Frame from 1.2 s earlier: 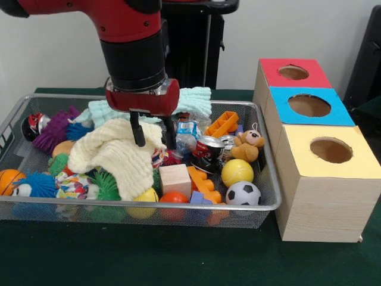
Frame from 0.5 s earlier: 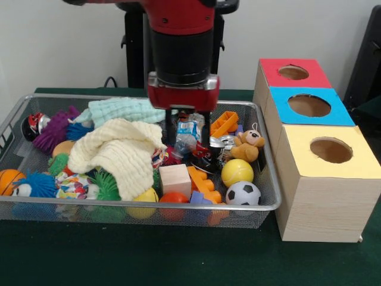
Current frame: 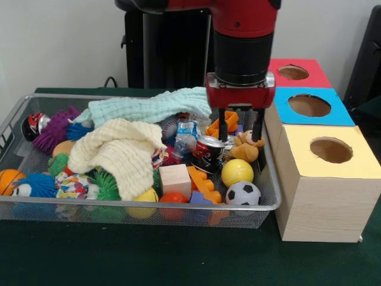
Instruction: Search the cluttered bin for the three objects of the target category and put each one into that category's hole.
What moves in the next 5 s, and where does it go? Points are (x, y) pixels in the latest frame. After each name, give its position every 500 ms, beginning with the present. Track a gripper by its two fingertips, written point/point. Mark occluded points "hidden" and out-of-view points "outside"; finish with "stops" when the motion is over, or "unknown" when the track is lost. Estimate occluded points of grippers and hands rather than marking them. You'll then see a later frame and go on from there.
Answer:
crushed clear plastic bottle: (188, 135) (188, 135) (188, 135) (188, 135) (189, 135) (190, 139) (192, 142) (197, 135) (213, 95) (245, 51) (314, 75)
crushed black soda can: (208, 154) (208, 154) (208, 154) (208, 154) (208, 155) (208, 156) (209, 157) (211, 159) stops
robot gripper: (223, 141)/(256, 141) (222, 135)/(254, 135) (193, 122)/(225, 125) (168, 116)/(199, 120) (168, 126)/(196, 131) (177, 138)/(203, 142) (181, 144)/(204, 147) (187, 136)/(207, 138) (200, 95)/(223, 99) (228, 54)/(254, 57) (297, 81)/(325, 81)

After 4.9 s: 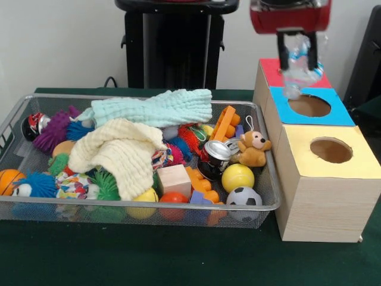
crushed clear plastic bottle: (302, 64) (362, 119) (372, 122) (355, 101) (332, 87) (315, 91) (311, 95) (310, 98) hidden hidden hidden
robot gripper: (285, 69)/(313, 70) (346, 126)/(374, 125) (358, 128)/(380, 126) (341, 105)/(367, 106) (317, 88)/(341, 90) (302, 92)/(325, 95) (297, 99)/(322, 102) (294, 101)/(324, 105) (295, 67)/(327, 72) (294, 23)/(329, 27) (266, 27)/(302, 31)

